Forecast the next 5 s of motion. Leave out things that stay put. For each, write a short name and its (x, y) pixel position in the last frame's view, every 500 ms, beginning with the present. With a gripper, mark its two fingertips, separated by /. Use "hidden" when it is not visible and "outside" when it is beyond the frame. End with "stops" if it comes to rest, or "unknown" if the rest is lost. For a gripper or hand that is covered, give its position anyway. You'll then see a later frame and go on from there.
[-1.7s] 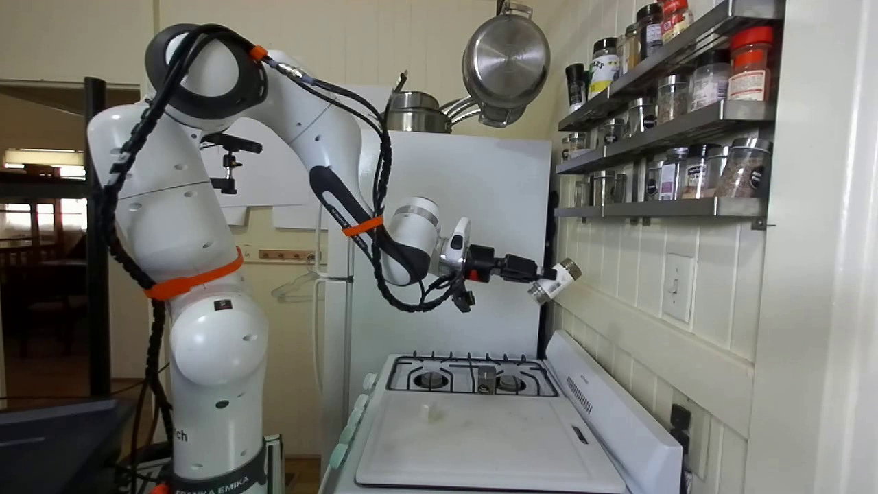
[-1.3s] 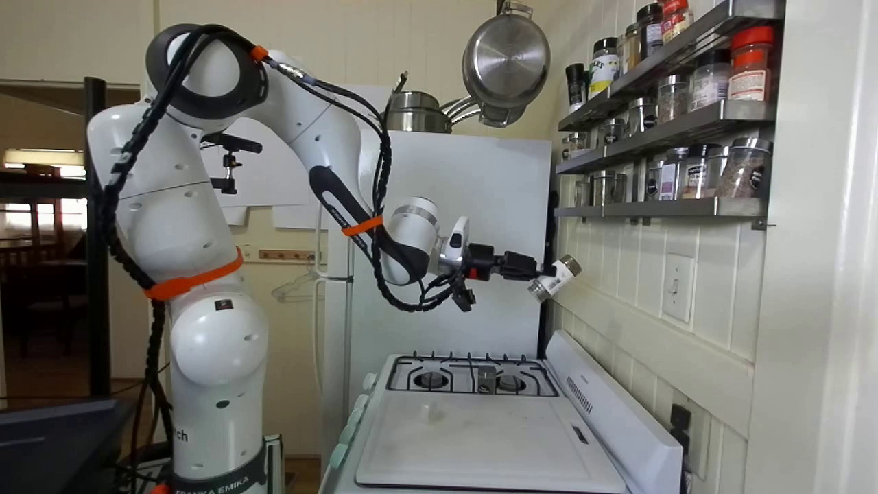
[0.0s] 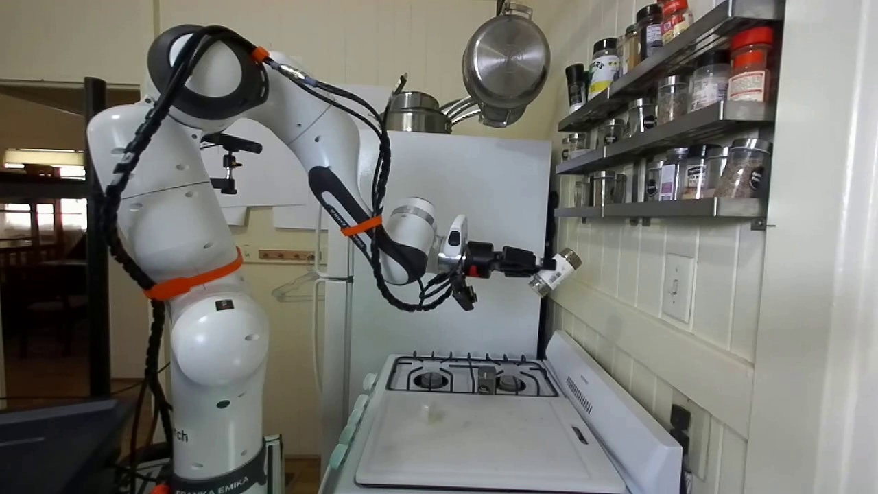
glass spice jar with white label: (556, 272) (556, 272) (555, 282) (554, 294) (551, 310) (547, 326) (535, 335) (523, 333) (510, 333) (498, 331) (482, 338)
gripper: (554, 264)/(552, 269) (554, 264)/(552, 269) (554, 265)/(552, 270) (555, 284)/(552, 286) (557, 309)/(553, 307) (554, 325)/(551, 318) (539, 337)/(538, 329) (527, 337)/(527, 327) (515, 339)/(515, 328) (501, 338)/(503, 326) (485, 347)/(489, 335)

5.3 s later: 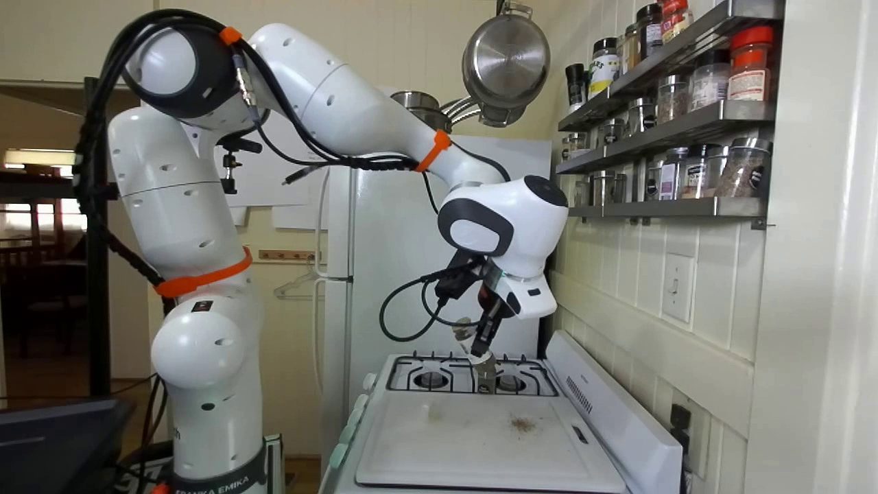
glass spice jar with white label: (473, 343) (470, 359) (467, 375) (469, 386) (473, 396) (476, 409) (479, 420) stops
gripper: (475, 355)/(480, 342) (470, 374)/(475, 360) (465, 389)/(472, 374) (469, 395)/(478, 383) (470, 406)/(478, 394) (480, 426)/(487, 414) (478, 430)/(484, 418) (476, 438)/(488, 411) (479, 437)/(492, 406) (489, 415)/(495, 389) (501, 389)/(499, 371)

